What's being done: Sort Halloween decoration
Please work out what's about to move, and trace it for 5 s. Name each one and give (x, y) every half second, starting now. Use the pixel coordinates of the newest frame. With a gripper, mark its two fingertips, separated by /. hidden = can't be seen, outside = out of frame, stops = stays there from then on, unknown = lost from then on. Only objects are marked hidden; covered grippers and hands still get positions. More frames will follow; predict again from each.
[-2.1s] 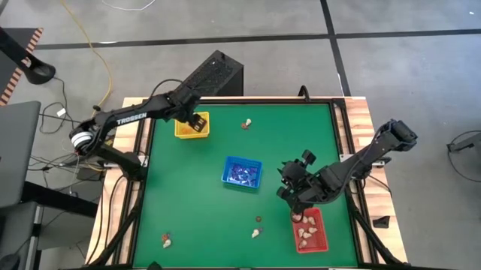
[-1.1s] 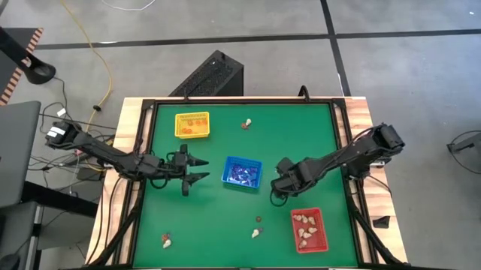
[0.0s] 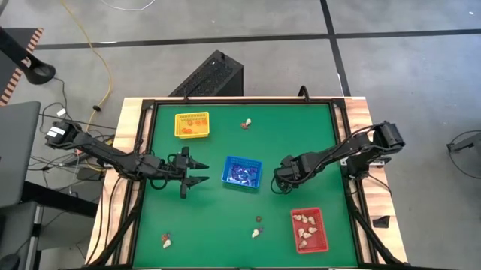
orange pumpkin decoration: hidden hidden hidden (210, 140) (195, 124) stops
robot's left gripper: (209, 168)/(209, 177) (209, 167)/(209, 177) (209, 168)/(209, 177) (204, 161)/(205, 171) (198, 160)/(199, 170) (198, 161)/(199, 171) (197, 170)/(198, 178) (188, 217)/(185, 224) (165, 250)/(169, 256) (162, 249)/(167, 258) (168, 244)/(173, 252)
robot's right gripper: (293, 181)/(297, 177) (282, 183)/(286, 180) (242, 173)/(245, 168) (205, 138)/(208, 135) (191, 124)/(196, 120) (213, 128)/(218, 121) (251, 151)/(255, 142) (259, 188)/(260, 177) (259, 193)/(260, 181) stops

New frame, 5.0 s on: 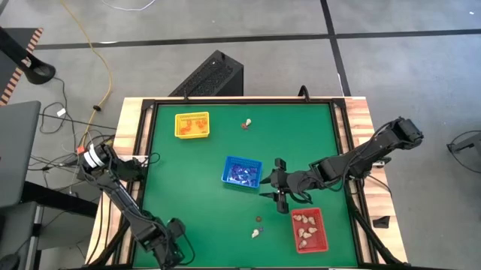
white ghost decoration: hidden hidden hidden hidden (216, 224) (256, 228) (295, 230) (304, 229) stops
robot's left gripper: (168, 244)/(173, 252) (169, 240)/(175, 248) (169, 241)/(172, 249) (170, 242)/(171, 245) (209, 230)/(209, 235) (258, 226)/(258, 231) (300, 233)/(299, 237) (306, 229)/(304, 235) (305, 227)/(301, 238) (280, 216)/(276, 227) (262, 195)/(259, 206)
robot's right gripper: (260, 195)/(260, 183) (260, 195)/(260, 183) (260, 195)/(260, 184) (260, 195)/(260, 184) (260, 195)/(260, 184) (272, 188)/(273, 176) (285, 175)/(289, 164) (286, 173)/(290, 162) (286, 171)/(290, 160) stops

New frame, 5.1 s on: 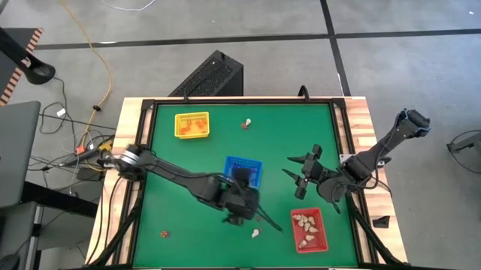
robot's left gripper: (253, 190)/(251, 201) (206, 158)/(211, 168) (231, 121)/(236, 127) (245, 116)/(250, 121) (243, 120)/(248, 126) (239, 121)/(243, 128) (240, 121)/(244, 128) (242, 124)/(244, 127) (227, 118)/(229, 121) (193, 125)/(196, 127) (191, 118)/(196, 124)
robot's right gripper: (283, 169)/(288, 159) (282, 167)/(287, 156) (284, 165)/(289, 155) (295, 155)/(302, 147) (295, 155)/(302, 147) (295, 155)/(301, 147) (295, 155)/(301, 147) (294, 155)/(301, 147) (294, 155)/(301, 147) (292, 156)/(299, 148) (273, 178)/(277, 168)

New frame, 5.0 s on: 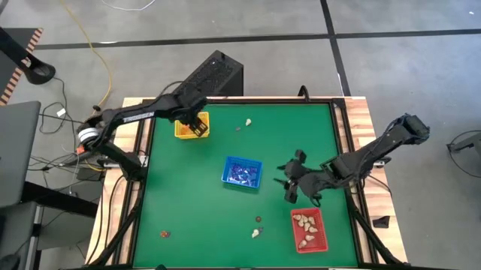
small purple decoration: (261, 229) (261, 229) hidden hidden hidden hidden hidden (239, 175) stops
robot's left gripper: (191, 118)/(196, 124) (216, 146)/(217, 154) (214, 164)/(214, 174) (215, 166)/(214, 176) (215, 166)/(214, 176) (215, 167)/(214, 177) (215, 167)/(214, 177) (214, 169)/(214, 178) (230, 139)/(234, 146) (233, 122)/(239, 125) (232, 128)/(238, 131)
robot's right gripper: (273, 178)/(277, 168) (263, 218)/(261, 207) (258, 237)/(254, 227) (265, 231)/(263, 224) (264, 228)/(263, 225) (257, 221)/(257, 221) (241, 175)/(241, 173) (252, 172)/(253, 163) (265, 167)/(265, 159) (277, 171)/(278, 163) (279, 171)/(279, 164)

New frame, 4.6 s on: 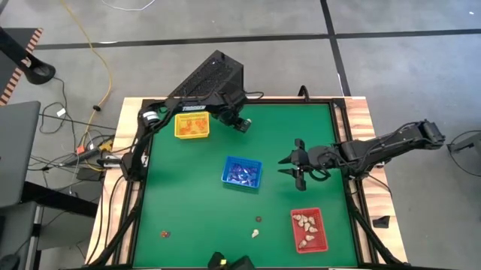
robot's left gripper: (233, 125)/(239, 129) (231, 128)/(237, 132) (229, 130)/(232, 132) (229, 131)/(230, 132) (228, 123)/(228, 123) (228, 141)/(228, 141) (224, 127)/(226, 129) (220, 125)/(226, 130) (221, 130)/(226, 135) (223, 133)/(227, 137) (220, 138)/(222, 139)

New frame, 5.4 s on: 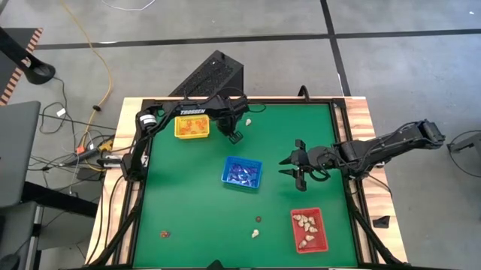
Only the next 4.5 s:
robot's left gripper: (228, 133)/(228, 134) (239, 147)/(239, 147) (243, 168)/(243, 168) (240, 162)/(241, 167) (222, 158)/(224, 165) (209, 161)/(211, 168) (206, 164)/(207, 172) stops
robot's right gripper: (279, 171)/(279, 164) (278, 171)/(279, 163) (270, 173)/(271, 165) (267, 165)/(269, 158) (255, 134)/(259, 129) (246, 117)/(254, 112) (243, 122)/(251, 118) (244, 126)/(251, 121) (247, 125)/(249, 123) (258, 147)/(259, 146)

